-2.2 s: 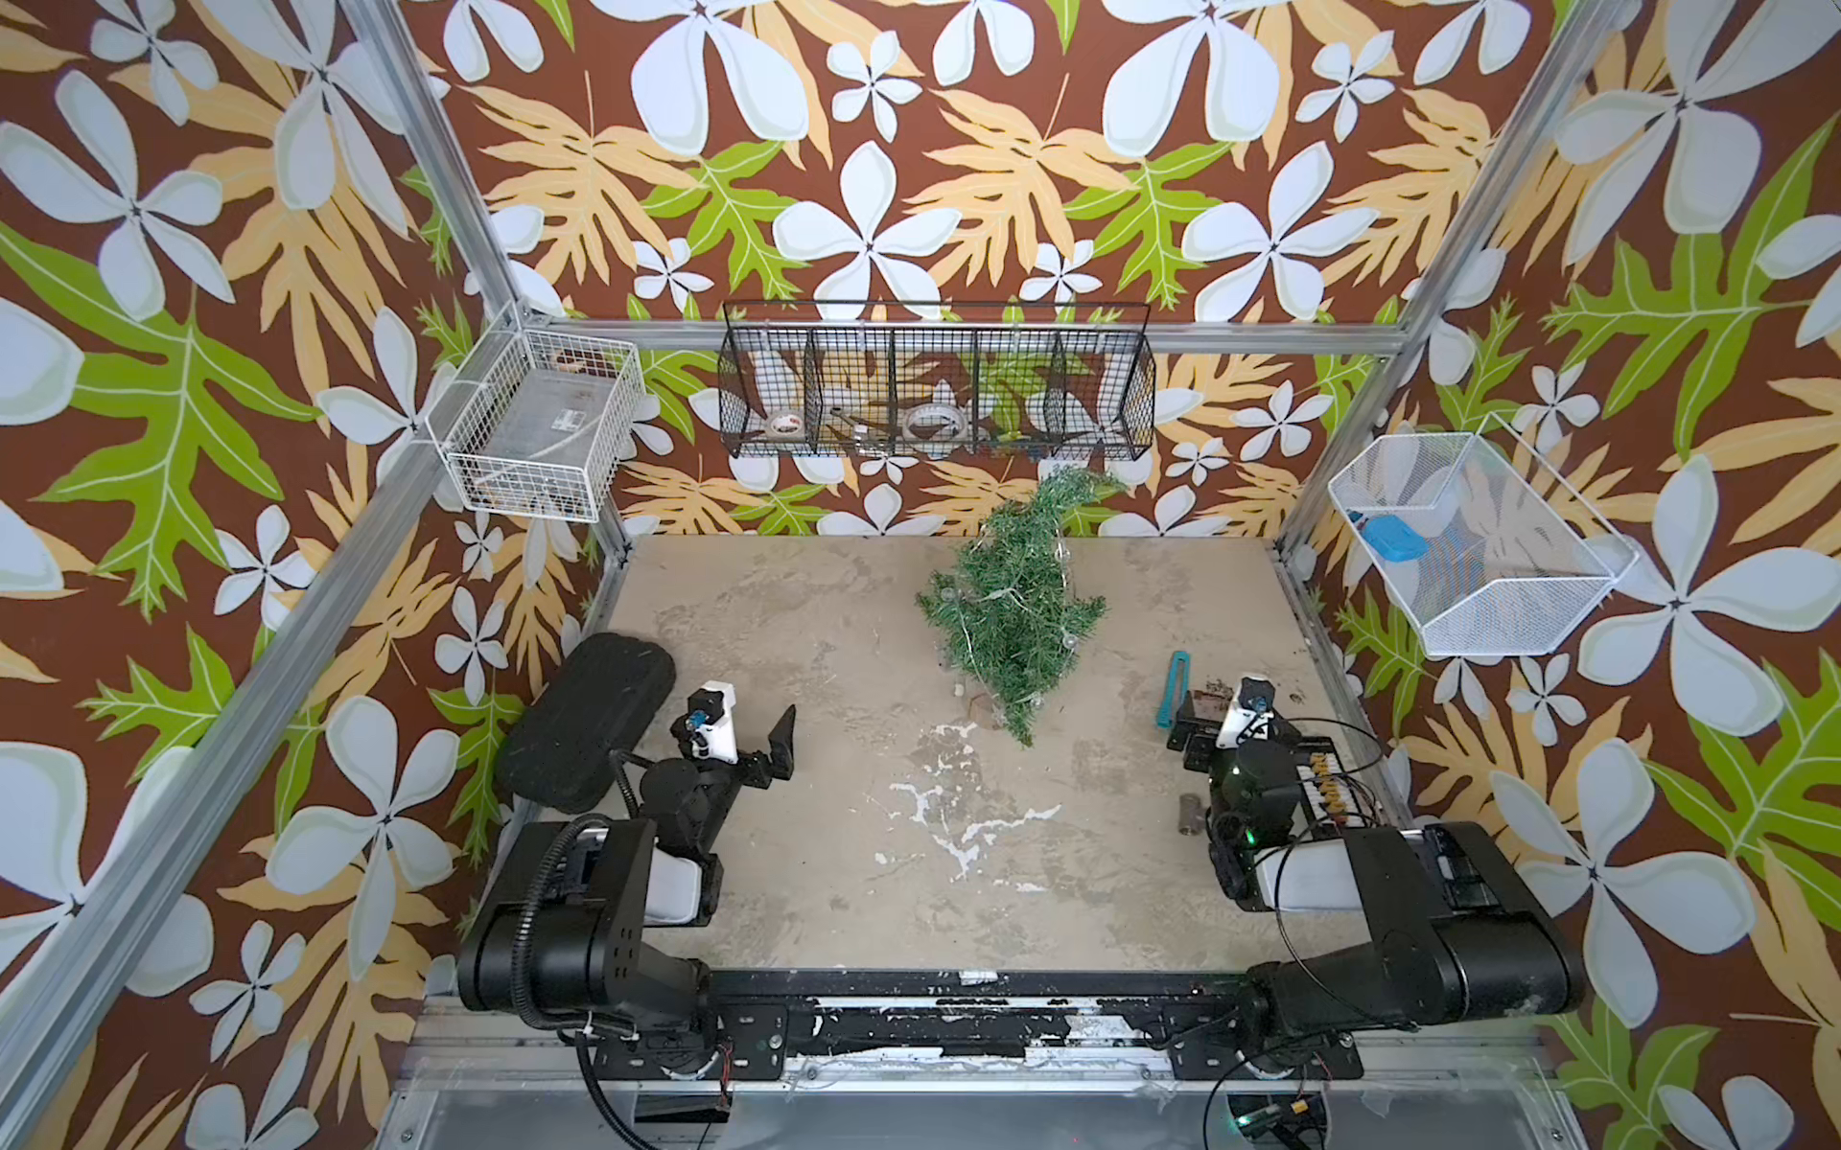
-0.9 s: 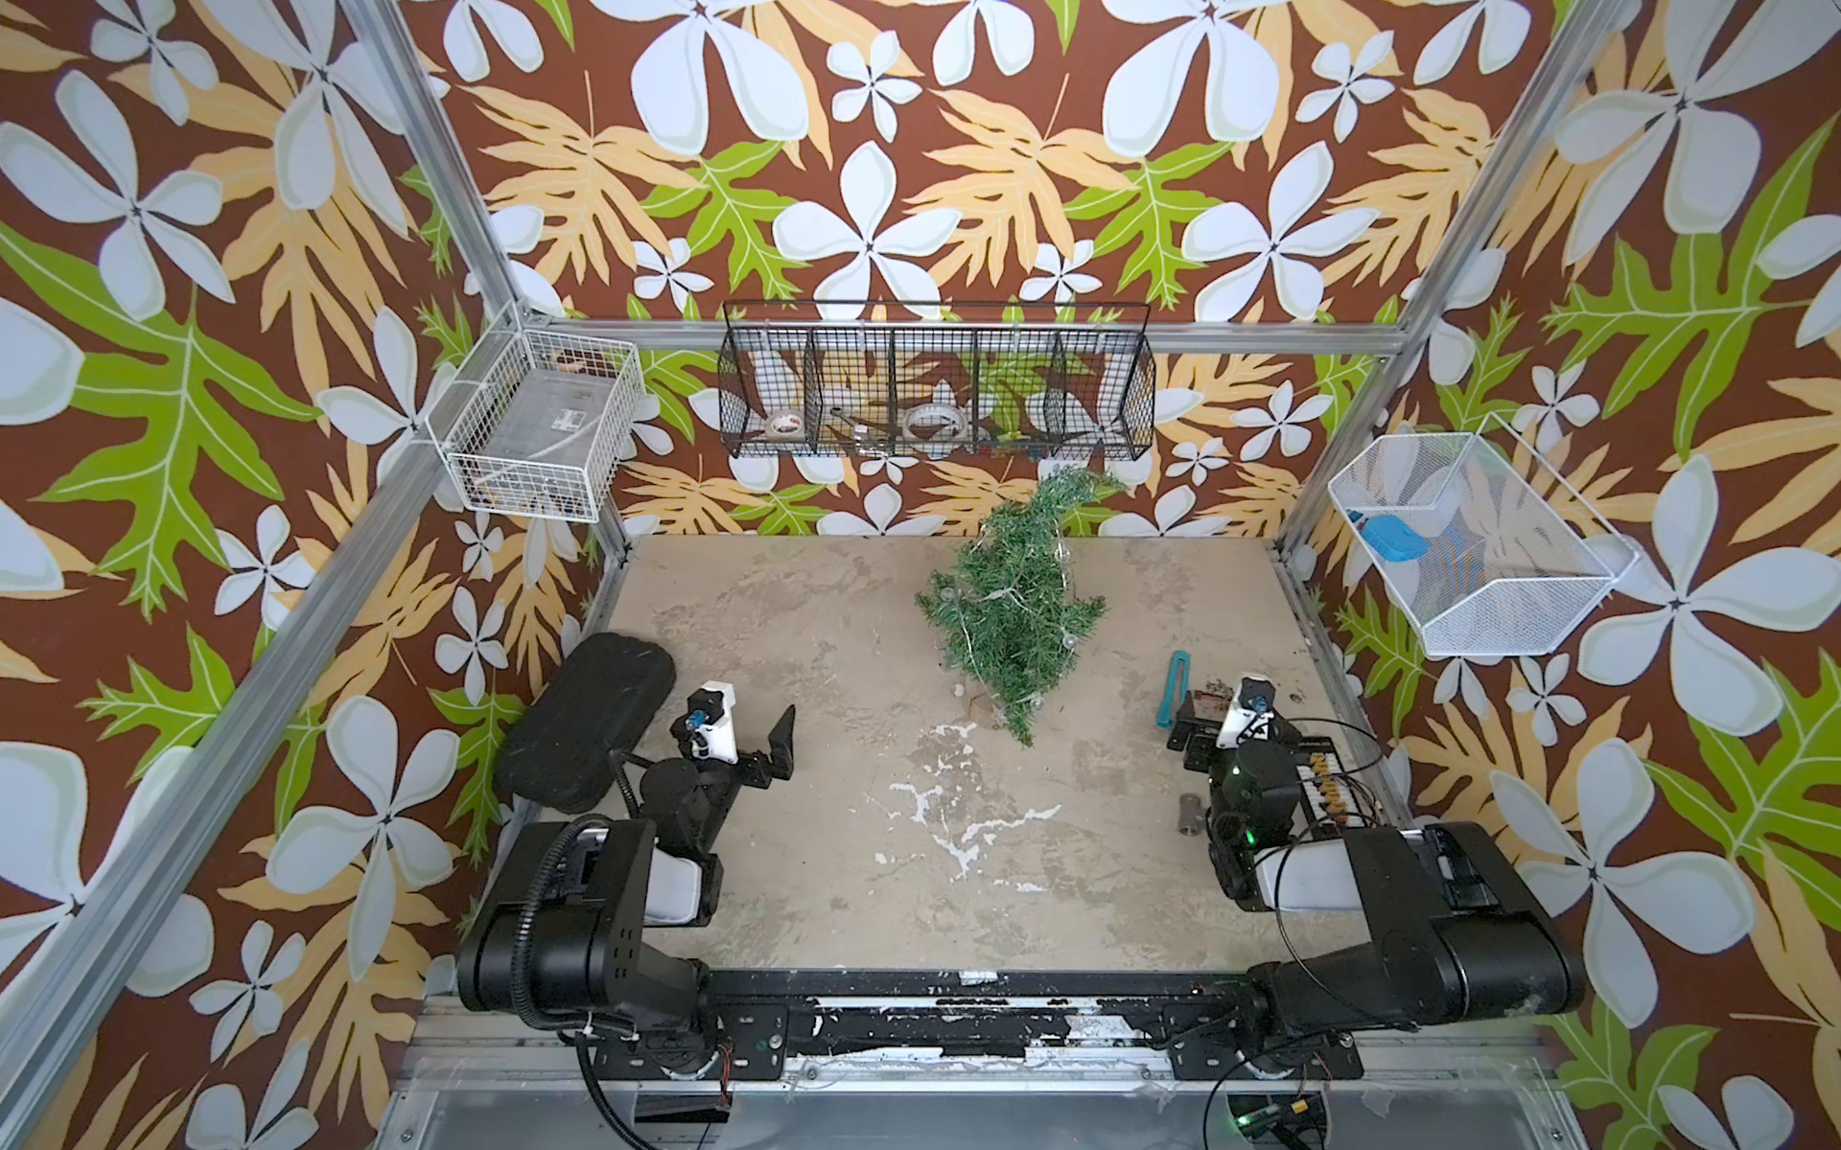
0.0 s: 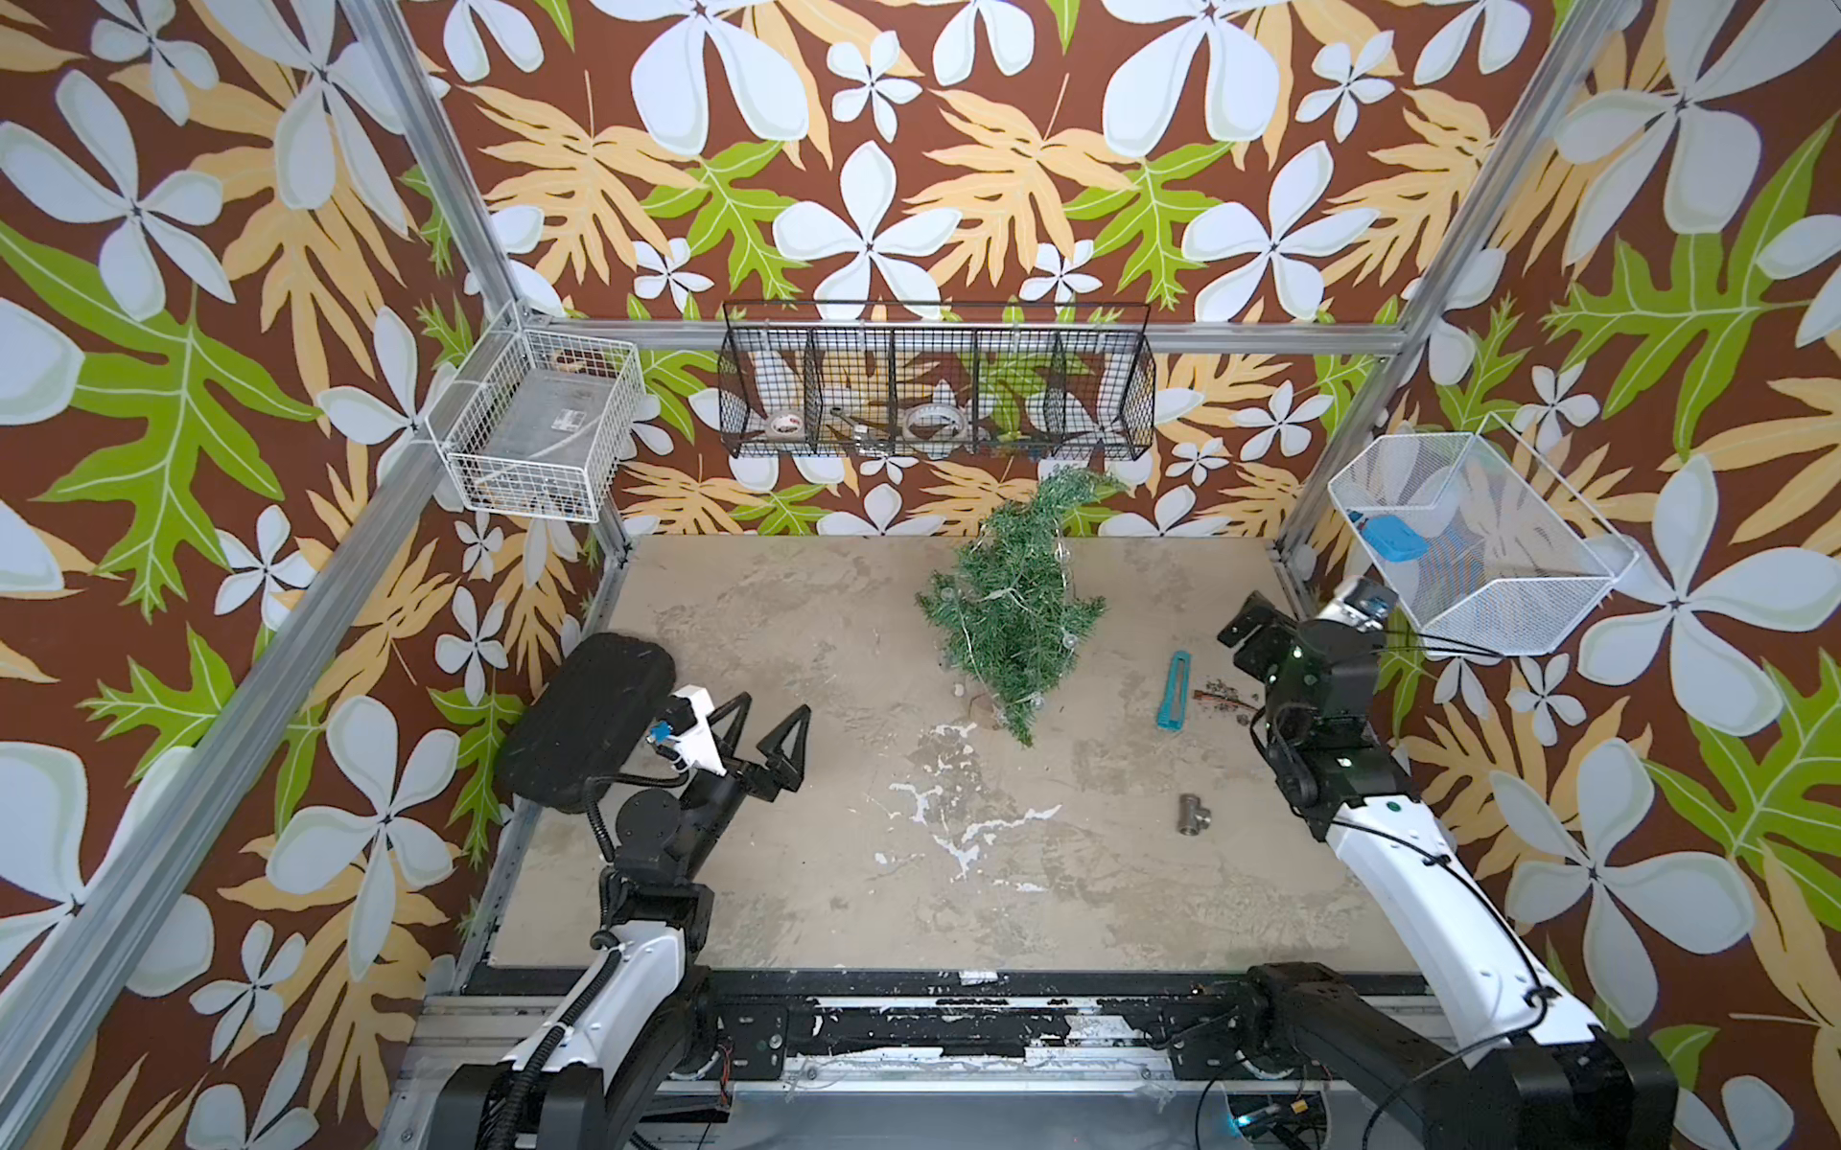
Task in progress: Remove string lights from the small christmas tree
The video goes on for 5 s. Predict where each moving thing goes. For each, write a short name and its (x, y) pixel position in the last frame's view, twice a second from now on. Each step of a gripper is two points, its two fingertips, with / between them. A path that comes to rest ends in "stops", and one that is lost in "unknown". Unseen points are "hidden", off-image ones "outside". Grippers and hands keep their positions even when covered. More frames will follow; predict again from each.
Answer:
clear string lights: (1018, 601) (1018, 601) (1018, 601) (1018, 601) (1018, 601) (1018, 601) (1018, 601) (1018, 598) (1015, 573) (1031, 557) (1056, 559)
robot's left gripper: (749, 696)/(806, 709) (771, 724)/(820, 725) (739, 758)/(791, 733) (740, 771)/(788, 740) stops
robot's right gripper: (1256, 597)/(1326, 640) (1130, 644)/(1171, 654) (1041, 666)/(1061, 660) (1034, 666)/(1051, 661) (1029, 670)/(1046, 665) (1021, 676)/(1038, 670) (1034, 668)/(1035, 668) (1022, 662)/(1023, 662) (985, 546)/(986, 545) (1076, 436)/(1076, 435) (1228, 509)/(1230, 509)

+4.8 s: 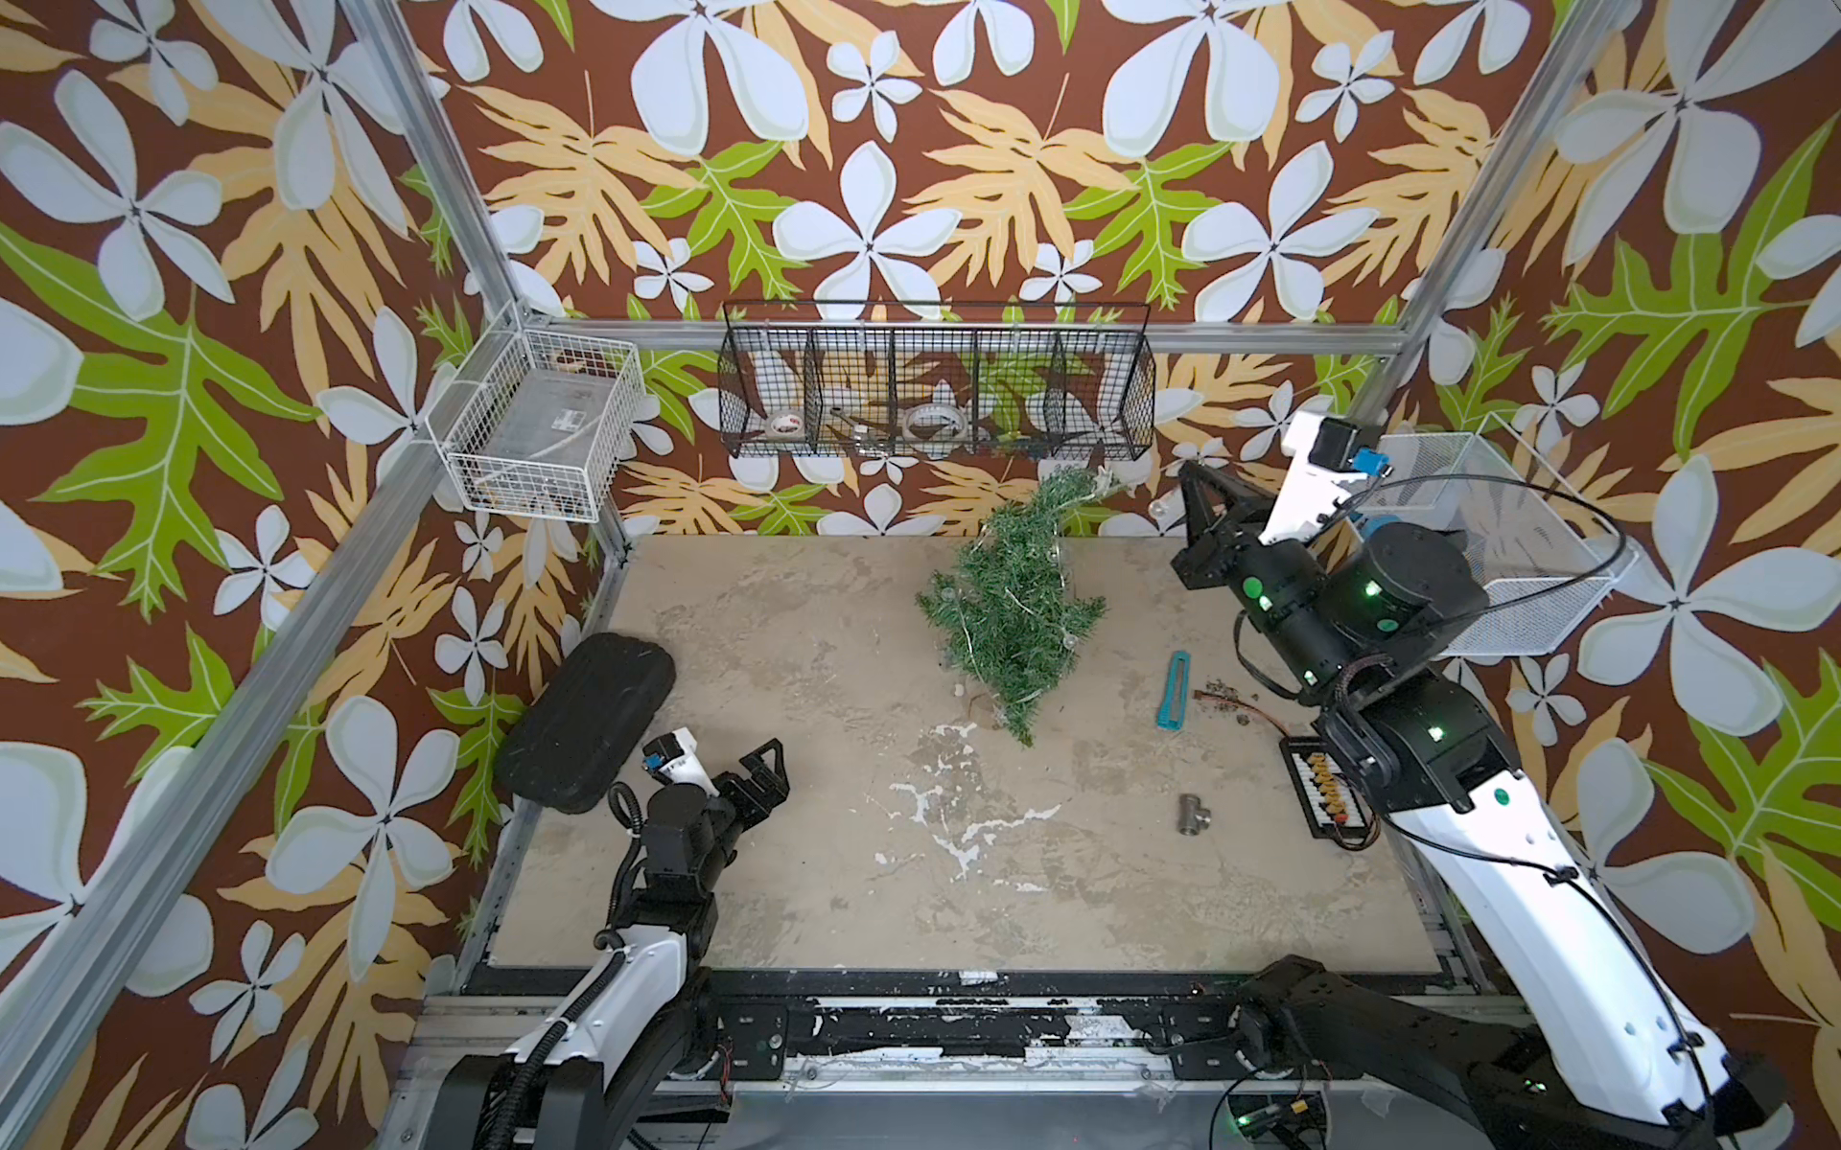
clear string lights: (1059, 555) (1053, 566) (1030, 578) (1024, 566) (1041, 549) (1093, 571) (1073, 539) (1024, 525) (980, 550) (1013, 583) (1059, 597)
robot's left gripper: (730, 774)/(777, 744) (734, 772)/(780, 743) (734, 773)/(780, 744) (734, 772)/(780, 743) (734, 770)/(779, 742) (737, 770)/(783, 743) (789, 730)/(834, 712) (806, 755)/(860, 748) stops
robot's right gripper: (1182, 467)/(1184, 467) (1199, 520)/(1200, 520) (1077, 519)/(1077, 519) (1073, 480)/(1074, 480) (1122, 421)/(1123, 420) (1309, 551)/(1310, 552) (1208, 414)/(1209, 414) (1001, 318)/(1002, 318) (888, 389)/(889, 388) (1061, 464)/(1061, 463) (1201, 515)/(1202, 515)

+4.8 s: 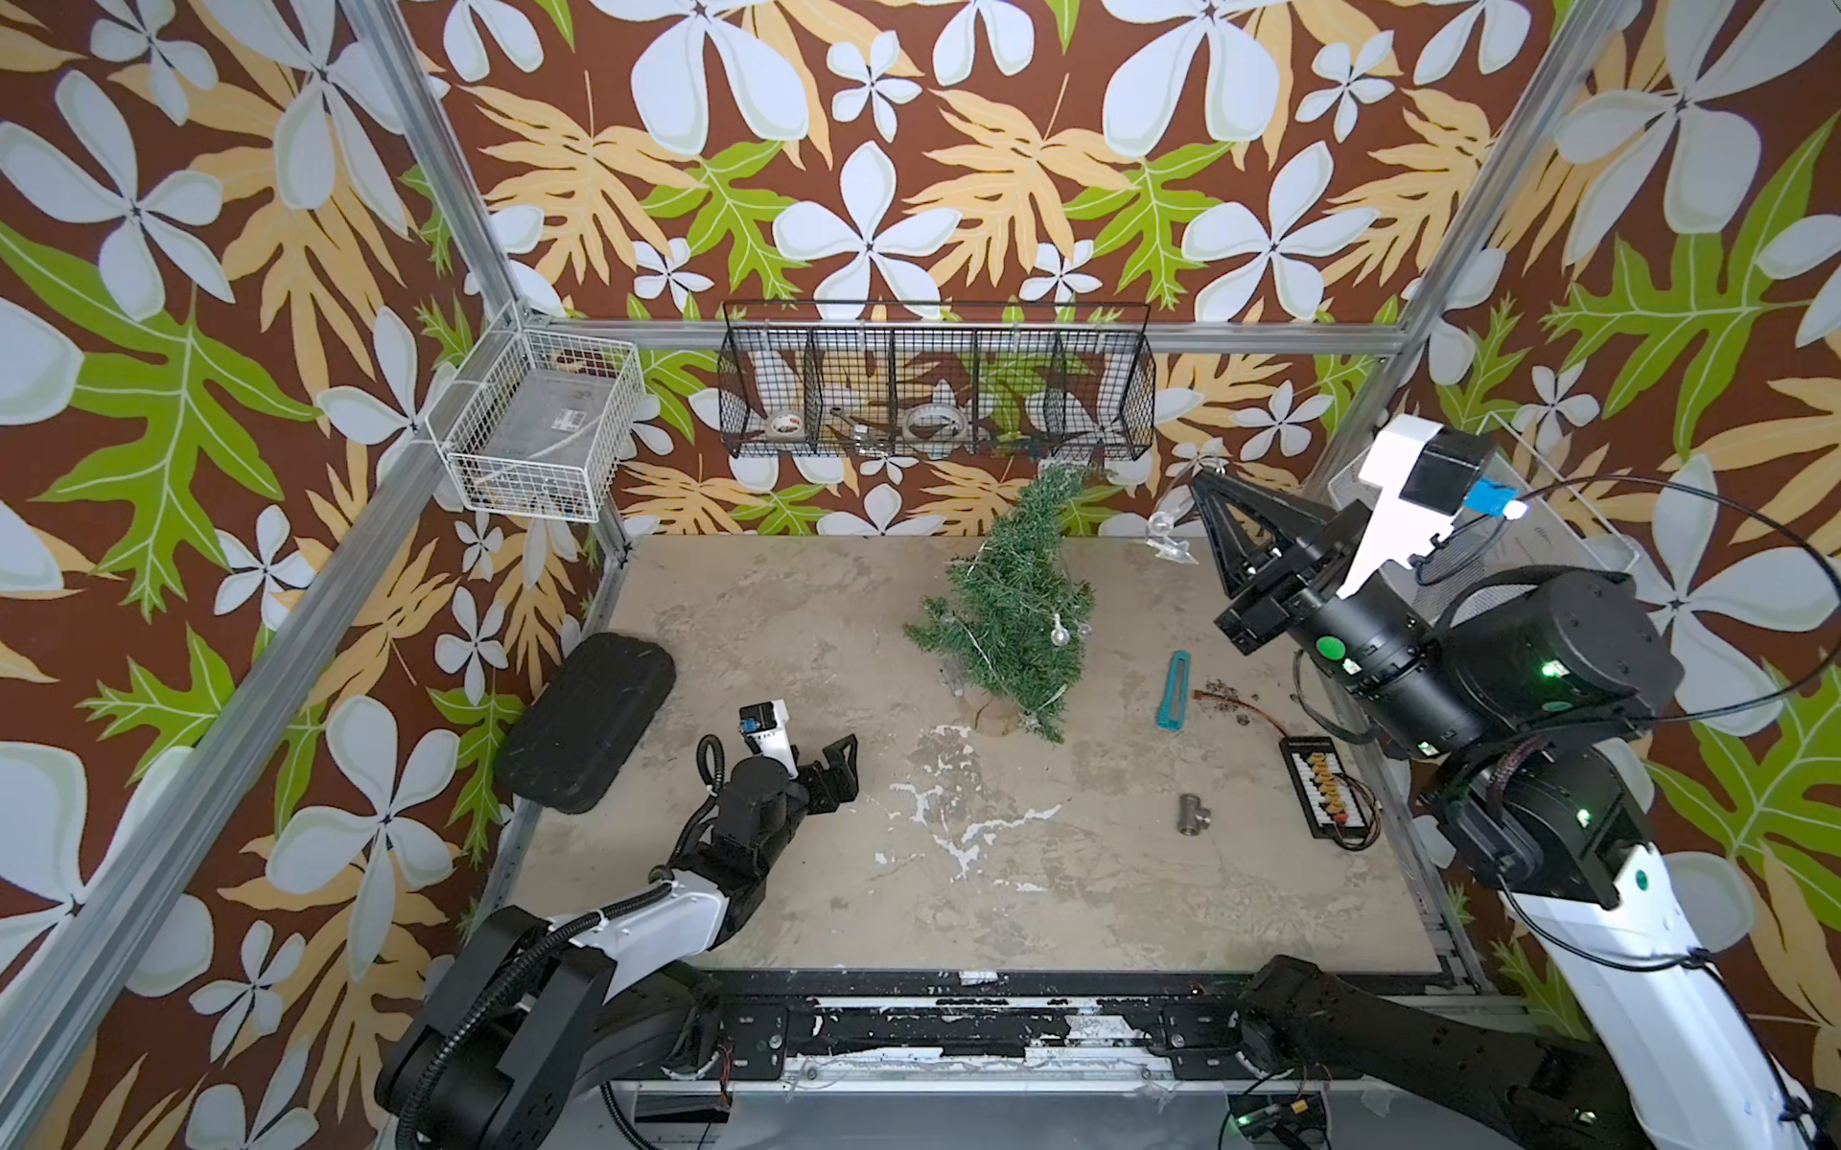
clear string lights: (1070, 586) (1043, 613) (1015, 639) (999, 647) stops
robot's right gripper: (1186, 477)/(1187, 476) (1078, 610)/(1079, 609) (1013, 674)/(1014, 673) (996, 639)/(997, 639) (976, 627)/(979, 626) (971, 622)/(978, 620) (982, 620)/(983, 620) (975, 636)/(993, 629) (968, 639)/(995, 633) (976, 626)/(978, 626) (974, 603)/(975, 603)

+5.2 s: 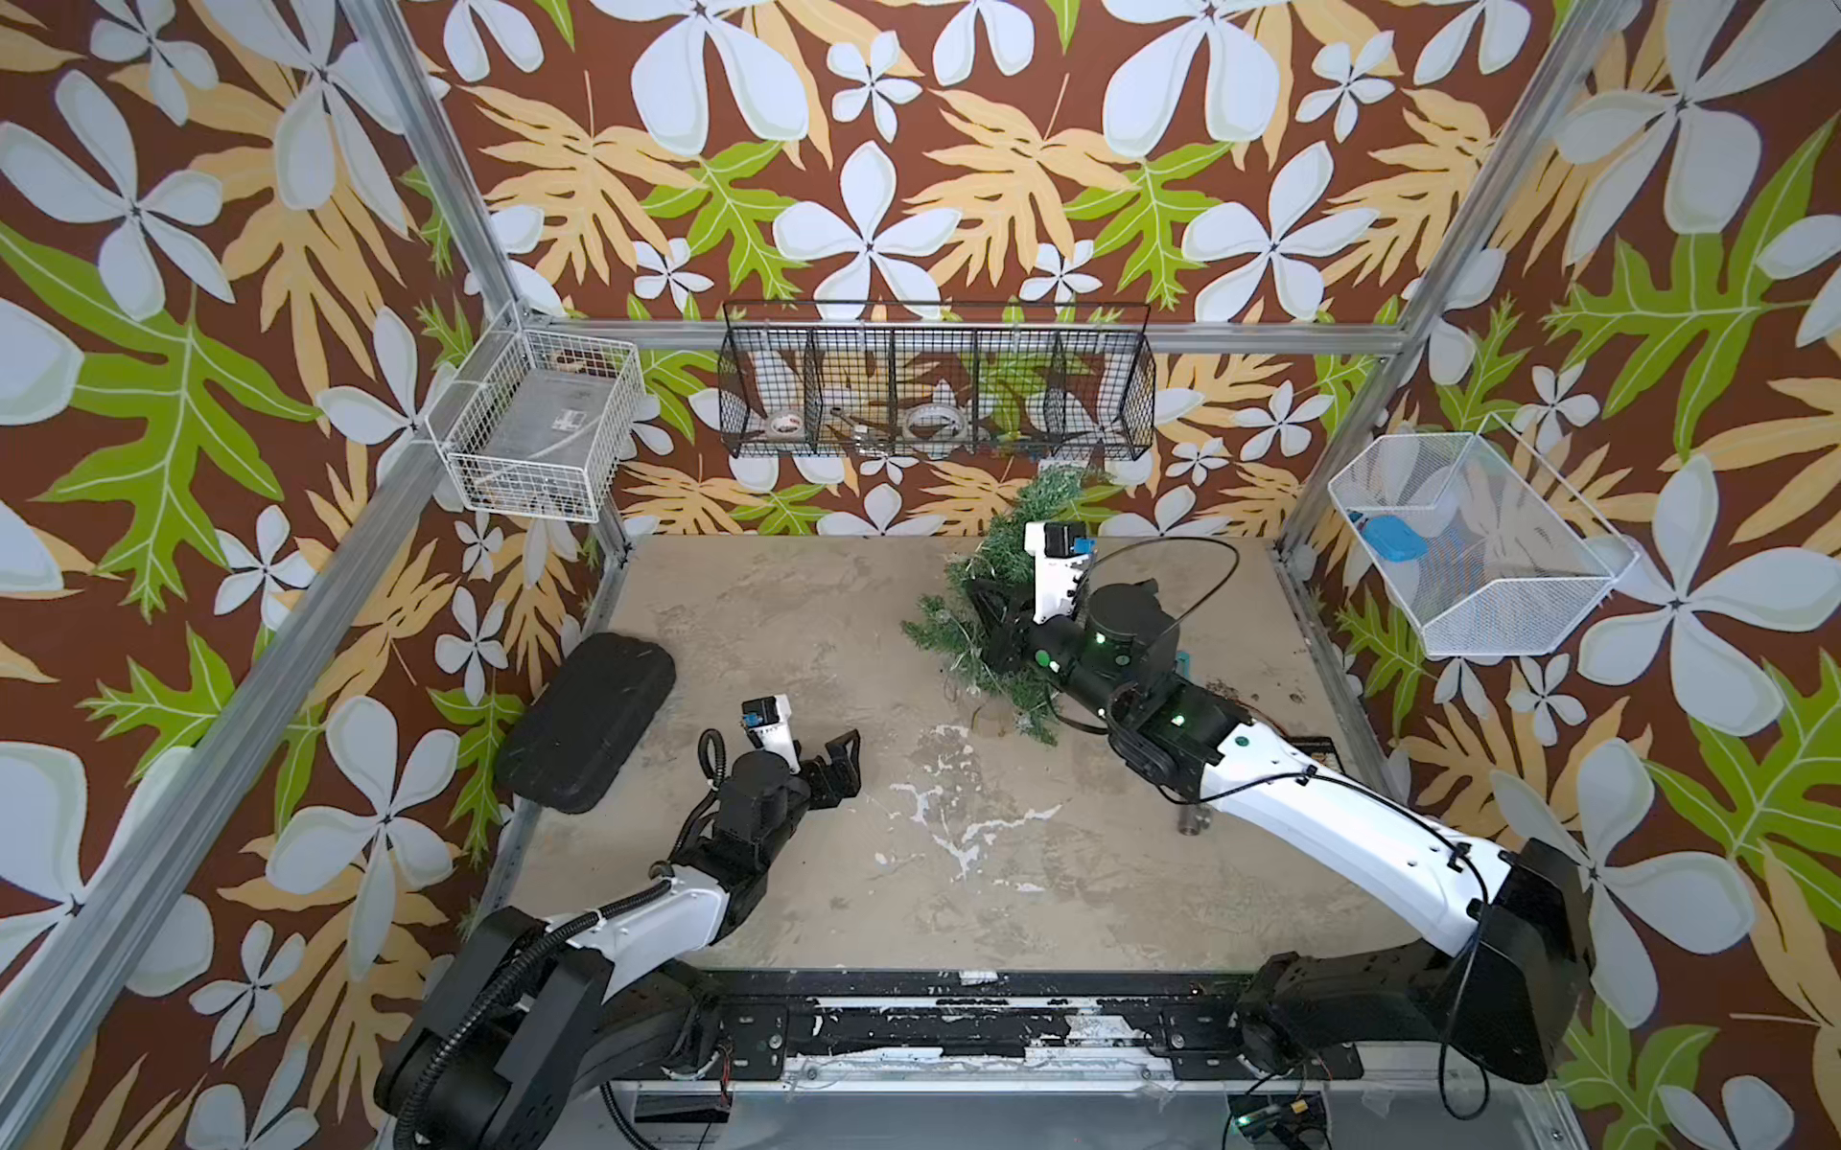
clear string lights: (987, 638) (984, 627) (1025, 617) (1081, 592) (1068, 540) (1043, 498) (993, 478) (947, 493) (964, 498) (1015, 500) (1038, 576)
robot's right gripper: (966, 586)/(967, 585) (963, 563)/(963, 563) (1070, 546)/(1071, 545) (1204, 510)/(1205, 510) (1169, 376)/(1170, 376) (1139, 254)/(1140, 254) (982, 263)/(983, 263) (868, 321)/(869, 320) (975, 284)/(976, 284) (1077, 295)/(1078, 294) (1070, 425)/(1071, 424)

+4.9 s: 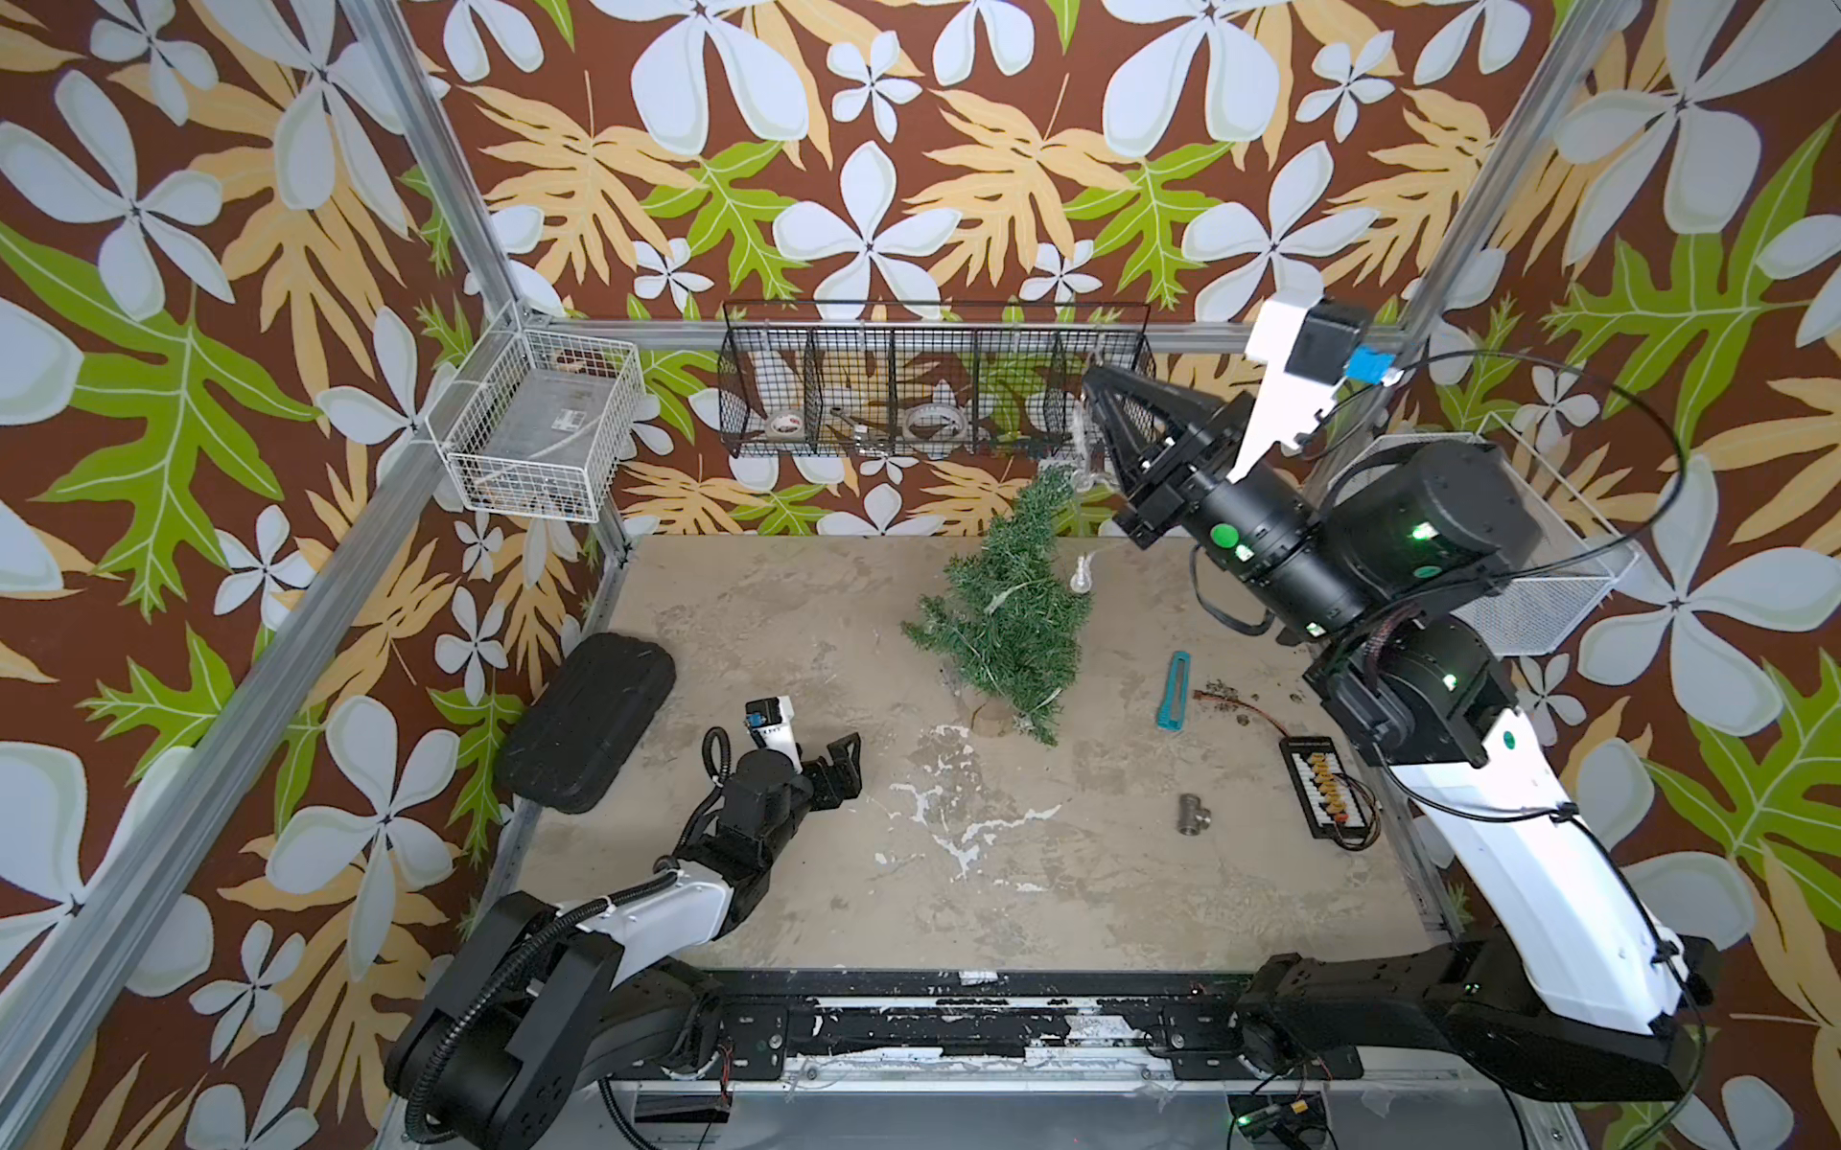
clear string lights: (1047, 546) (1013, 655) (975, 742) (964, 756) (967, 756) (967, 756) (967, 756) (967, 753) (967, 745) (984, 770) (1010, 785)
robot's left gripper: (800, 747)/(857, 738) (800, 747)/(857, 737) (802, 750)/(858, 741) (766, 740)/(827, 717) (852, 671)/(897, 667) (908, 667)/(945, 677) (934, 655)/(948, 658) (922, 640)/(925, 640) (917, 615)/(920, 615) (992, 699)/(994, 700) (1076, 781)/(1078, 783)
robot's right gripper: (1085, 374)/(1086, 373) (1063, 581)/(1064, 581) (1040, 751)/(1040, 750) (1058, 783)/(1059, 783) (1079, 778)/(1080, 778) (1079, 777)/(1080, 776) (1084, 781)/(1085, 781) (1079, 773)/(1080, 773) (1078, 767)/(1079, 767) (1089, 755)/(1089, 755) (1121, 728)/(1121, 728)

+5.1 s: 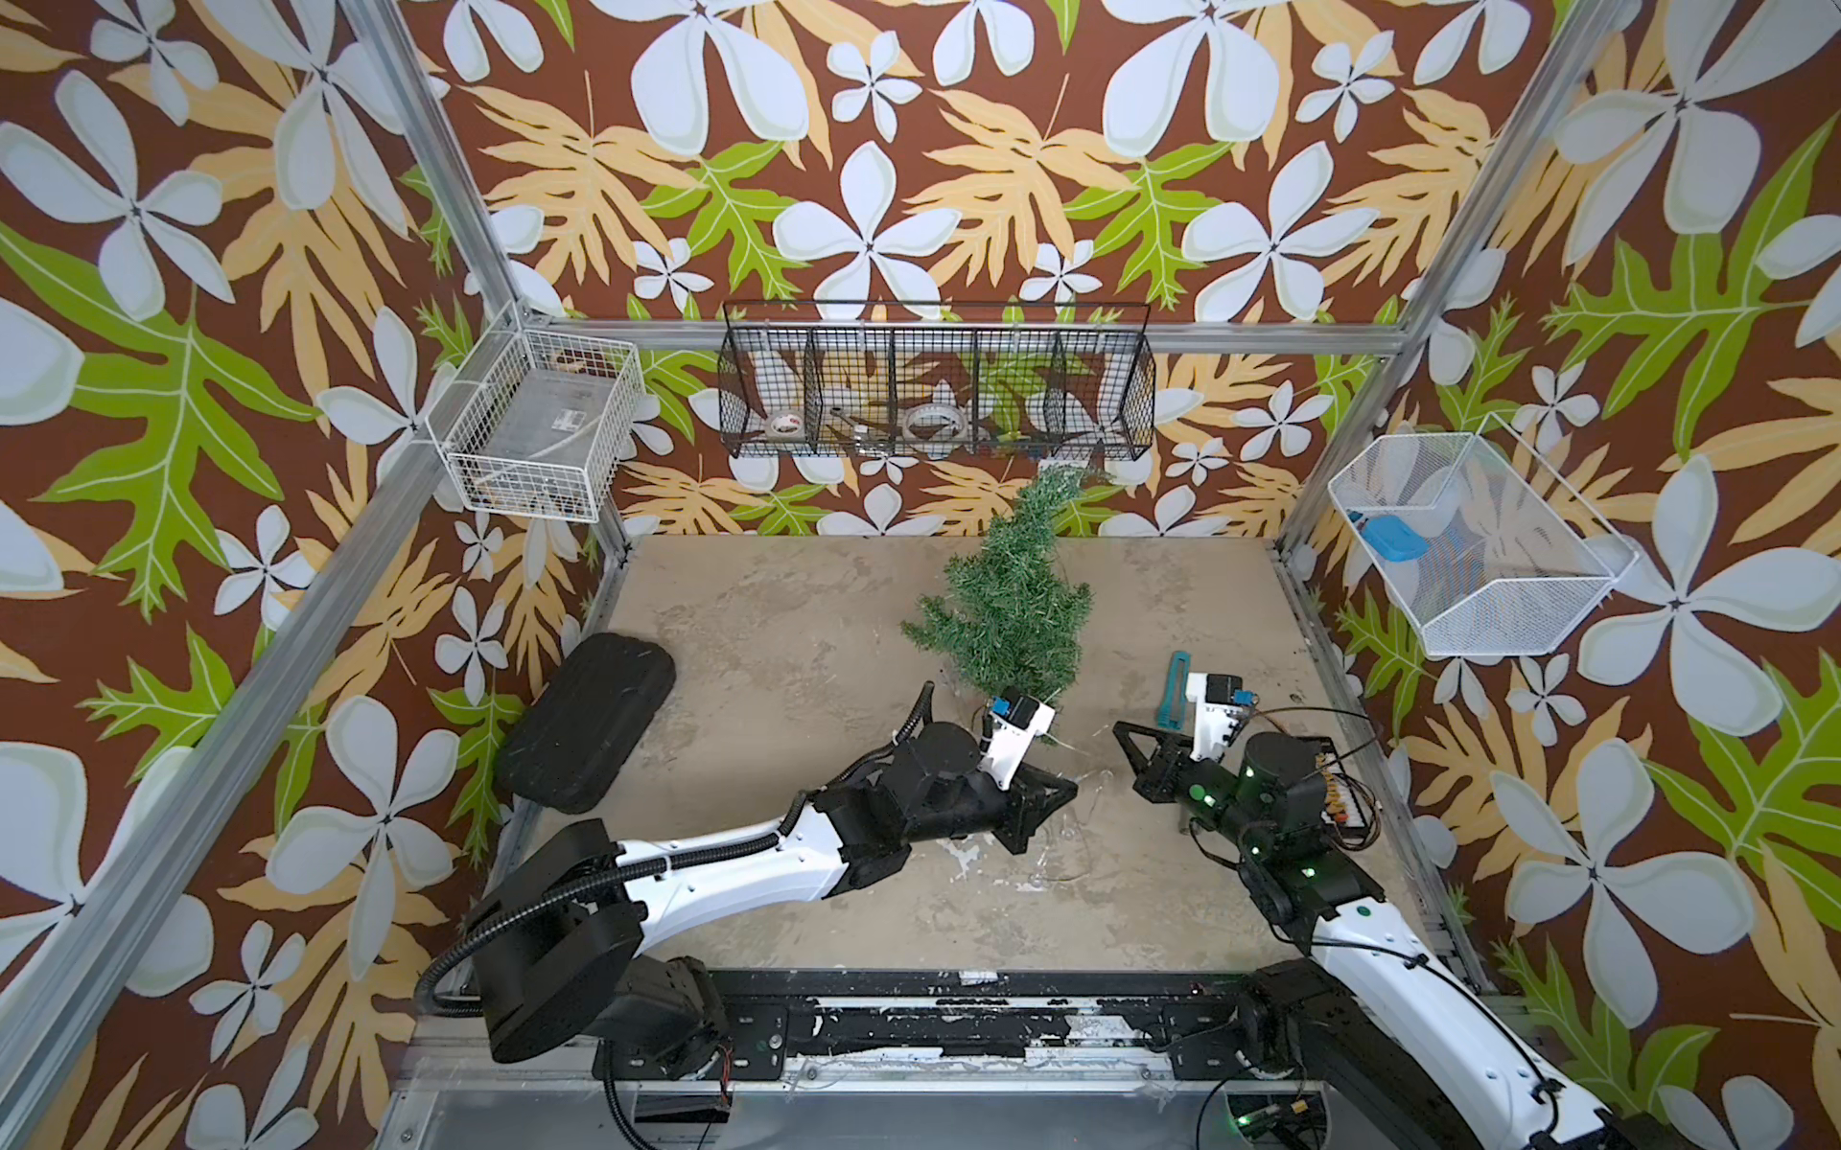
clear string lights: (1015, 788) (1015, 796) (1015, 796) (1015, 794) (1015, 787) (1020, 775) (1040, 771) (1052, 732) (1053, 658) (1037, 595) (1021, 581)
robot's left gripper: (1075, 790)/(1077, 791) (1052, 821)/(1054, 823) (1049, 820)/(1051, 822) (1044, 823)/(1047, 825) (1040, 825)/(1042, 827) (1045, 812)/(1047, 814) (1059, 800)/(1061, 802) (1083, 765)/(1085, 767) (1094, 673)/(1097, 675) (1060, 585)/(1062, 586) (1054, 587)/(1056, 588)
robot's right gripper: (1115, 728)/(1116, 728) (1081, 755)/(1081, 755) (1060, 776)/(1066, 775) (1054, 769)/(1059, 769) (1044, 741)/(1044, 741) (1054, 705)/(1055, 705) (1131, 726)/(1132, 726) (1157, 641)/(1157, 641) (1166, 499)/(1167, 500) (1115, 363)/(1115, 364) (1105, 372)/(1106, 372)

